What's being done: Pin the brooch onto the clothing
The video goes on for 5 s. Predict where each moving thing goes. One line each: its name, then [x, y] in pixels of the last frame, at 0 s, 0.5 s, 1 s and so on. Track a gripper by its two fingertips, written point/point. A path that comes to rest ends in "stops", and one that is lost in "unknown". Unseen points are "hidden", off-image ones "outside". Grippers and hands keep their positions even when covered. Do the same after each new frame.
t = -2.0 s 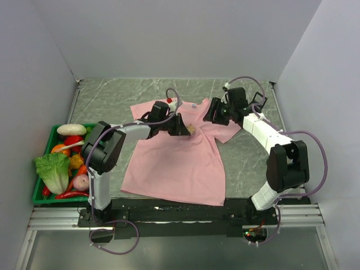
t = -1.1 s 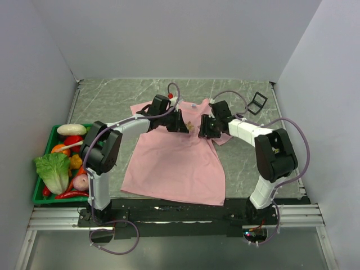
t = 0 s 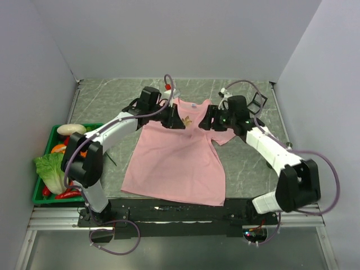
gold leaf brooch: [187, 121] [188, 128] [190, 135] [189, 135] [189, 135] [188, 133] [188, 132] [188, 130] [187, 127] [183, 123] [181, 121]
robot's left gripper: [184, 127]/[185, 127] [184, 136]/[184, 136] [187, 139]/[187, 140] [186, 139]/[186, 139] [185, 135]/[187, 138] [184, 129]/[186, 134] [185, 132]/[186, 134] [187, 133]/[187, 133] [186, 130]/[186, 130] [181, 126]/[181, 126] [180, 126]/[180, 126]
robot's right gripper: [199, 125]/[209, 126] [194, 126]/[201, 123] [186, 129]/[191, 126] [187, 132]/[190, 130] [189, 130]/[189, 130] [188, 129]/[188, 129] [188, 128]/[188, 128] [189, 126]/[189, 126] [196, 121]/[199, 119] [224, 122]/[229, 123] [233, 131]/[238, 133]

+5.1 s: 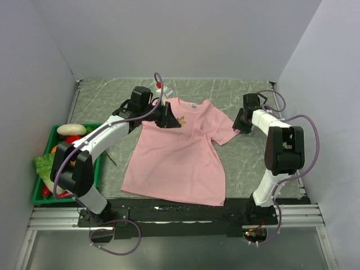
gold leaf brooch: [181, 121] [181, 121] [181, 120] [181, 119] [181, 119] [183, 115] [187, 109] [190, 108] [194, 109] [199, 111] [204, 116]
pink T-shirt: [179, 151] [179, 151] [179, 151] [181, 150] [185, 148] stops
robot's left gripper: [180, 125]/[180, 125] [180, 125]/[180, 125] [179, 124]/[180, 124] [179, 123]/[179, 124] [179, 123]/[179, 123] [179, 123]/[180, 123] [185, 113]/[185, 113] [189, 109]/[190, 109] [196, 111]/[196, 111] [197, 114]/[197, 114] [202, 121]/[202, 121]
robot's right gripper: [235, 130]/[240, 132] [239, 128]/[245, 131] [239, 129]/[243, 131] [242, 129]/[242, 129] [255, 114]/[255, 114] [247, 114]/[256, 118] [211, 118]/[219, 122] [210, 124]/[218, 129] [211, 126]/[219, 132] [212, 129]/[218, 134] [213, 130]/[216, 132]

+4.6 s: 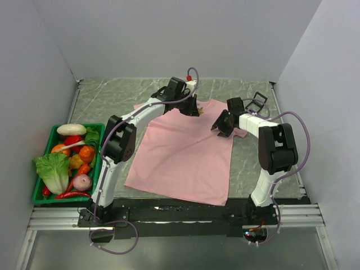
gold leaf brooch: [200, 111] [205, 119] [207, 120] [208, 122] [200, 122] [200, 126] [201, 127] stops
robot's left gripper: [198, 115]/[198, 115] [203, 122]/[203, 122] [204, 125]/[204, 125] [207, 126]/[207, 126] [197, 124]/[197, 124] [199, 128]/[199, 129] [200, 130]/[201, 130] stops
robot's right gripper: [212, 129]/[218, 134] [213, 131]/[215, 132] [214, 132]/[214, 132] [213, 131]/[216, 133] [208, 118]/[219, 119] [203, 125]/[212, 124] [201, 126]/[207, 125] [202, 127]/[205, 127] [201, 129]/[205, 128] stops

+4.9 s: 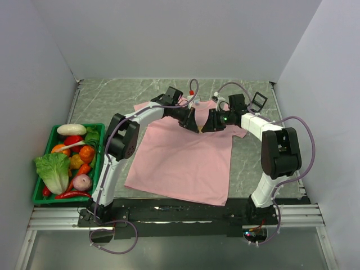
gold leaf brooch: [200, 129] [200, 130] [200, 131] [199, 132] [199, 132] [199, 131] [199, 129] [201, 121] [202, 125] [203, 125] [207, 121]
robot's left gripper: [198, 132]/[198, 132] [198, 133]/[198, 133] [199, 135]/[199, 135] [199, 134]/[199, 134] [198, 134]/[198, 134] [196, 132]/[196, 132] [196, 132]/[196, 132] [200, 124]/[200, 124] [200, 129]/[200, 129] [201, 128]/[201, 128] [205, 124]/[205, 124]
robot's right gripper: [202, 131]/[204, 130] [200, 131]/[206, 130] [199, 131]/[204, 130] [198, 133]/[202, 132] [199, 135]/[202, 134] [199, 137]/[202, 136] [201, 138]/[203, 138] [204, 133]/[206, 133] [208, 131]/[212, 133] [213, 128]/[218, 131] [214, 129]/[219, 132]

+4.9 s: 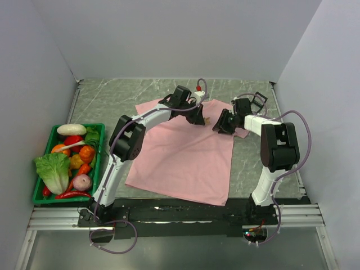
gold leaf brooch: [206, 121] [207, 121] [208, 122] [208, 123] [208, 124] [208, 126] [208, 127] [208, 128] stops
robot's left gripper: [204, 124]/[204, 124] [205, 126]/[205, 126] [206, 123]/[206, 123] [205, 124]/[205, 125] [206, 127]/[206, 127] [205, 130]/[205, 130] [205, 131]/[205, 131] [205, 131]/[205, 131] [205, 132]/[205, 132] stops
robot's right gripper: [213, 129]/[219, 131] [214, 128]/[219, 131] [215, 128]/[220, 130] [215, 128]/[219, 130] [217, 128]/[217, 128] [217, 128]/[217, 128] [217, 128]/[217, 128] [217, 128]/[217, 128] [214, 126]/[214, 126] [210, 126]/[210, 126] [211, 128]/[211, 128]

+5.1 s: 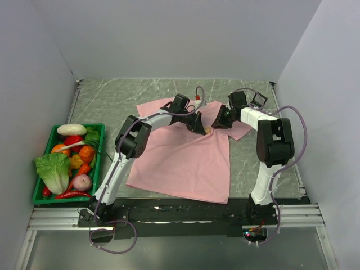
robot's right gripper: [212, 126]/[215, 127] [213, 130]/[219, 132] [214, 137]/[216, 138] [218, 137]/[220, 138] [212, 129]/[219, 132] [211, 132]/[214, 134] stops

